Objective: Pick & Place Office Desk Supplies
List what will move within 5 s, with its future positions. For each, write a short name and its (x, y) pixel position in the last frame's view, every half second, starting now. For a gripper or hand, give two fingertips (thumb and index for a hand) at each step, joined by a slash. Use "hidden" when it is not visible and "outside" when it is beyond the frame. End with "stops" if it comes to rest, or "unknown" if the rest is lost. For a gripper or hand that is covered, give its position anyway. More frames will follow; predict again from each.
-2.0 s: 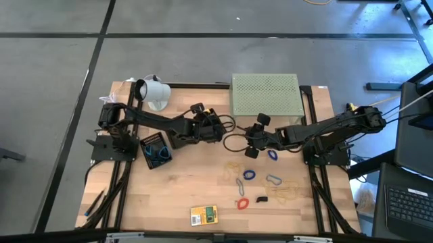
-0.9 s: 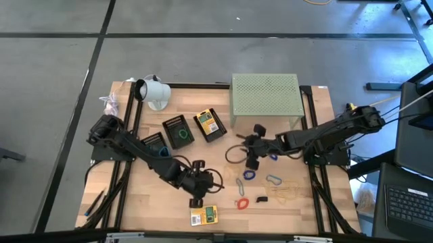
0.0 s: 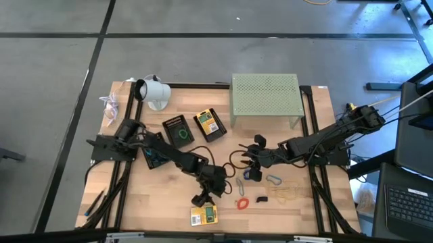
yellow carded supply pack: (204, 215) (204, 215) (204, 218) (209, 215) (220, 188) (225, 157) (217, 136) (209, 120) hidden hidden (208, 124)
robot's left gripper: (220, 198)/(215, 205) (219, 207)/(213, 212) (214, 213)/(212, 215) (216, 211)/(216, 211) (225, 182)/(225, 182) (224, 154)/(224, 154) (215, 130)/(215, 130) (213, 116)/(213, 117) (213, 119)/(214, 120) (212, 117)/(215, 121) (217, 140)/(220, 146)
robot's right gripper: (241, 162)/(242, 156) (241, 162)/(242, 156) (241, 162)/(242, 156) (241, 162)/(242, 156) (241, 158)/(242, 153) (241, 146)/(244, 141) (242, 138)/(245, 133) (242, 137)/(245, 132) (242, 136)/(245, 131) (241, 139)/(244, 134) (240, 152)/(241, 146)

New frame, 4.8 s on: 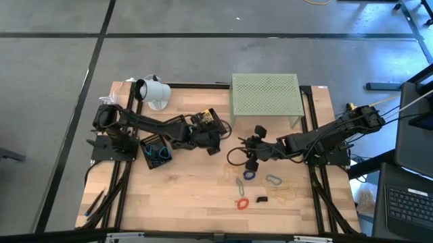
robot's left gripper: (214, 127)/(217, 132) (222, 152)/(223, 160) (231, 160)/(231, 167) (230, 161)/(231, 167) (230, 166)/(230, 166) (233, 167)/(233, 167) (237, 159)/(237, 159) (228, 137)/(228, 137) (220, 132)/(220, 132) (199, 135)/(199, 135) (157, 142)/(157, 142)
robot's right gripper: (239, 149)/(241, 144) (243, 156)/(244, 150) (248, 164)/(249, 158) (248, 164)/(250, 159) (248, 163)/(249, 157) (248, 163)/(249, 157) (248, 161)/(249, 155) (247, 157)/(248, 151) stops

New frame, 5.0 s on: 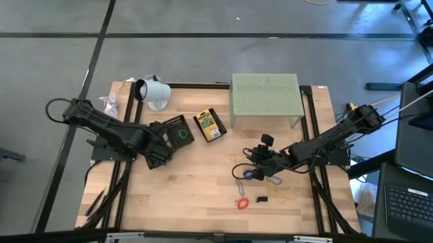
robot's left gripper: (157, 142)/(157, 142) (156, 144)/(156, 144) (152, 137)/(152, 137) (149, 136)/(149, 136) (143, 140)/(143, 140) (146, 144)/(149, 145) (165, 138)/(169, 140) (193, 142)/(196, 146) (211, 153)/(213, 158) (225, 157)/(227, 163) (225, 156)/(227, 163)
robot's right gripper: (247, 157)/(248, 151) (246, 157)/(248, 151) (246, 156)/(247, 150) (246, 156)/(247, 150) (246, 156)/(247, 150) (246, 156)/(247, 150) (246, 160)/(247, 154) (251, 165)/(252, 159) (252, 170)/(252, 164) (252, 171)/(252, 165) (250, 174)/(250, 167)

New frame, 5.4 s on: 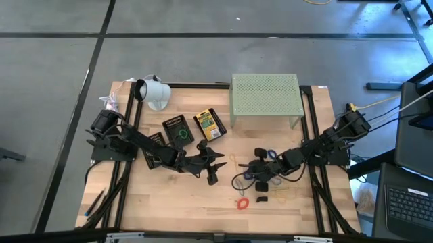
blue hair tie: (249, 175) (251, 173) (241, 162) (237, 155) (234, 149) (232, 150) (233, 150) (233, 151) hidden hidden hidden
hand on the right: outside outside outside outside (326, 33)/(329, 37) (285, 18)/(288, 21) (240, 18)/(244, 21) (196, 18)/(200, 22) (153, 37)/(158, 40) (111, 56)/(116, 59) (69, 75)/(74, 77)
robot's left gripper: (225, 156)/(227, 163) (225, 156)/(227, 163) (226, 155)/(228, 163) (228, 147)/(231, 157) (230, 148)/(233, 157) (231, 143)/(233, 150) (232, 147)/(232, 147) (232, 147)/(232, 147) (230, 145)/(230, 146) (219, 133)/(219, 133) (179, 130)/(179, 130)
robot's right gripper: (249, 172)/(249, 169) (249, 170)/(249, 170) (240, 159)/(240, 158) (235, 153)/(235, 152) (235, 147)/(235, 146) (234, 148)/(234, 147) (234, 148)/(234, 147) (233, 157)/(233, 149) (237, 161)/(238, 150) (241, 168)/(242, 158) (241, 167)/(242, 156)

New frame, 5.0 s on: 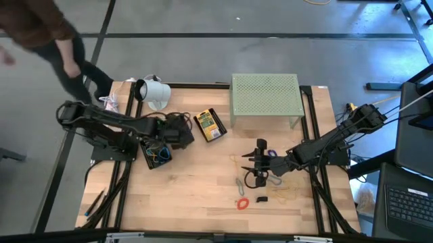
thin yellow rubber band: (234, 164) (234, 164) (234, 164) (234, 164) (234, 164) (234, 164) (234, 165) (234, 159) (233, 155) hidden hidden
hand on the right: (69, 75)/(74, 77) (41, 128)/(48, 130) (15, 184)/(22, 182) outside outside outside outside outside outside outside outside
robot's left gripper: (179, 130)/(179, 130) (175, 131)/(177, 132) (193, 133)/(196, 138) (223, 151)/(223, 159) (237, 155)/(235, 165) (236, 158)/(234, 166) (234, 164)/(234, 164) (233, 159)/(233, 159) (229, 142)/(229, 142) (226, 134)/(226, 134) (200, 140)/(200, 140)

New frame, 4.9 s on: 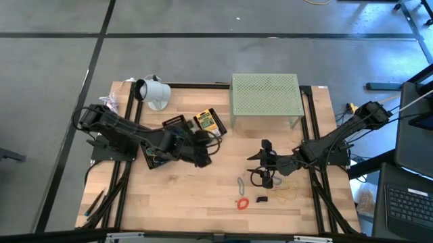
robot's left gripper: (209, 139)/(209, 139) (166, 138)/(166, 138) (161, 137)/(161, 137) (155, 144)/(156, 144) (146, 147)/(146, 147) (147, 146)/(150, 148) (172, 143)/(176, 146) (188, 144)/(192, 148) stops
robot's right gripper: (247, 170)/(247, 160) (247, 169)/(247, 159) (246, 168)/(247, 158) (246, 168)/(247, 158) (246, 168)/(247, 158) (246, 168)/(247, 158) (257, 167)/(259, 158) (268, 153)/(274, 147) (269, 154)/(274, 148) (270, 153)/(271, 152) (261, 150)/(261, 150)

